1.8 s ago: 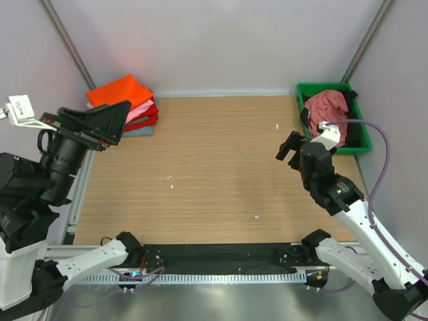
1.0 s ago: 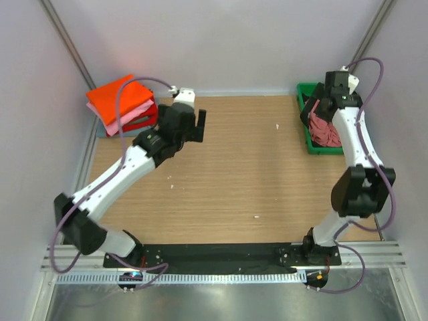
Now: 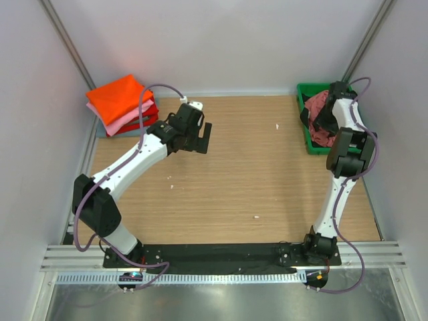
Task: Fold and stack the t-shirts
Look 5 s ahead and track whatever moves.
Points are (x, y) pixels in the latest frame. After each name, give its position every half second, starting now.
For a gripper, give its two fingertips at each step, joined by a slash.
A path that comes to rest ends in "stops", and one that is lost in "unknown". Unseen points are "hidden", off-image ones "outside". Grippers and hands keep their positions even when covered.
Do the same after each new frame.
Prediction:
salmon pink t-shirt: (327, 117) (326, 118) (294, 102) (245, 158) (237, 167) (237, 167) (237, 167) (228, 163) (215, 169) (218, 181) (218, 181)
robot's left gripper: (179, 143)/(203, 147) (177, 143)/(201, 147) (165, 136)/(191, 139) (153, 182)/(177, 178) (181, 189)/(202, 187) (208, 166)/(227, 168) (210, 165)/(210, 165) (191, 127)/(191, 127) (164, 177)/(164, 177) (192, 199)/(211, 211) (141, 189)/(162, 195)
robot's right gripper: (317, 131)/(328, 137) (324, 128)/(325, 128) (309, 68)/(334, 80) (282, 171)/(304, 182) (267, 179)/(288, 187) (267, 176)/(288, 184) (268, 177)/(289, 184) (269, 173)/(291, 181) (267, 170)/(287, 179) (236, 177)/(258, 178) (203, 211)/(226, 206)

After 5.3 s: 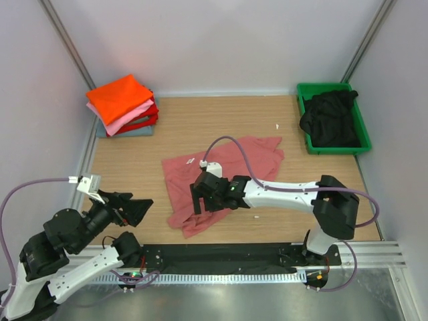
salmon pink t-shirt: (218, 181) (218, 181) (223, 174) (234, 168) (249, 173) (256, 174) (255, 174) (254, 173) (237, 160) (229, 163) (229, 178)
robot's left gripper: (134, 194)/(153, 199) (137, 194)/(157, 199) (136, 193)/(156, 197) (147, 182)/(173, 182) (183, 164)/(206, 160) (237, 130)/(257, 129) (247, 141)/(259, 140) (251, 141)/(251, 141) (213, 105)/(215, 105) (176, 162)/(187, 163) (179, 187)/(192, 186)
robot's right gripper: (196, 209)/(218, 204) (202, 212)/(210, 210) (205, 199)/(205, 198) (310, 147)/(310, 148) (278, 184)/(279, 184) (288, 187)/(289, 188) (285, 187)/(286, 187) (284, 186)/(285, 186) (286, 159)/(287, 159) (304, 158)/(305, 158) (276, 179)/(277, 179)

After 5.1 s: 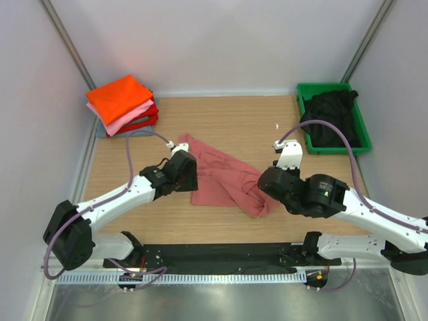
salmon pink t-shirt: (229, 180) (229, 180) (229, 180) (229, 180) (229, 180) (229, 180) (229, 180) (235, 170) (240, 169) (233, 191) (223, 193)
robot's left gripper: (185, 184)/(196, 184) (197, 179)/(211, 178) (195, 175)/(210, 175) (195, 177)/(205, 177) (202, 179)/(204, 179) (197, 175)/(206, 176) (200, 175)/(201, 175) (185, 153)/(185, 153) (99, 137)/(99, 137) (72, 134)/(73, 134) (164, 126)/(165, 126)
robot's right gripper: (275, 178)/(276, 178) (276, 176)/(277, 176) (277, 178)/(278, 178) (277, 178)/(277, 178) (277, 178)/(277, 178) (277, 179)/(278, 179) (276, 179)/(277, 179) (286, 163)/(287, 163) (390, 142)/(390, 142) (389, 116)/(389, 115) (278, 107)/(279, 107)

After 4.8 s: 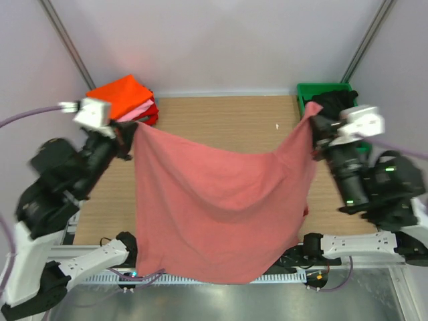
salmon pink t-shirt: (224, 205) (220, 174) (235, 127) (259, 223) (242, 216) (237, 198) (237, 198) (237, 196) (235, 181) (234, 178) (234, 178)
robot's left gripper: (138, 121)/(139, 121) (159, 120)/(160, 120) (111, 131)/(111, 131) (33, 183)/(34, 183) (153, 109)/(154, 109) (147, 113)/(163, 113) (169, 141)/(184, 139) (183, 148)/(195, 146) (162, 135)/(174, 132) (173, 134)/(188, 132) (175, 149)/(189, 147)
robot's right gripper: (309, 113)/(310, 113) (279, 82)/(279, 82) (373, 97)/(374, 96) outside (283, 79)/(284, 79) (263, 97)/(285, 92) (262, 118)/(286, 117) (252, 143)/(272, 143) (245, 120)/(264, 122) (247, 118)/(266, 121) (265, 118)/(283, 126)

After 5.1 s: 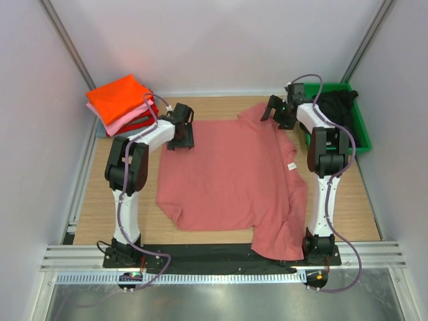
robot's left gripper: (175, 149)/(189, 147) (175, 150)/(189, 148) (172, 148)/(184, 146) (166, 148)/(179, 145) (157, 140)/(175, 137) (159, 198)/(175, 198) (168, 206)/(174, 207) (158, 212)/(159, 212) (154, 214)/(154, 214) stops
robot's right gripper: (262, 120)/(279, 127) (259, 118)/(275, 126) (263, 116)/(279, 124) (275, 113)/(291, 122) (274, 114)/(291, 123) (283, 144)/(306, 152) (289, 162)/(312, 171) (274, 180)/(297, 187) (268, 223)/(294, 220) (268, 255)/(287, 249) (270, 253)/(282, 251)

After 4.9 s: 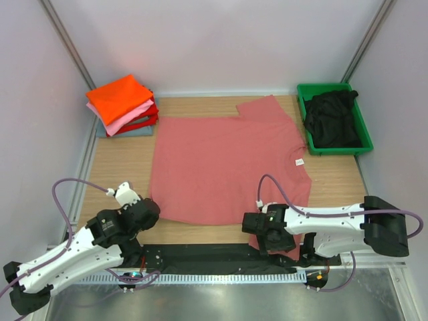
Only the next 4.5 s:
salmon pink t-shirt: (234, 172) (234, 172) (231, 169) (230, 163) (229, 158) (229, 155) stops
robot's left gripper: (154, 213)/(154, 213) (154, 213)/(154, 213) (152, 210)/(152, 209) (151, 195)/(152, 195) (152, 175)/(152, 175) (153, 171)/(154, 171) (149, 169)/(150, 169) (141, 162)/(158, 157) (142, 192)/(160, 184) (148, 193)/(157, 187)
robot's right gripper: (268, 254)/(286, 250) (279, 249)/(282, 249) (275, 234)/(276, 234) (272, 200)/(273, 200) (271, 171)/(272, 171) (268, 154)/(269, 153) (269, 147)/(270, 146) (265, 143)/(286, 136) (266, 168)/(289, 172) (276, 172)/(294, 180)

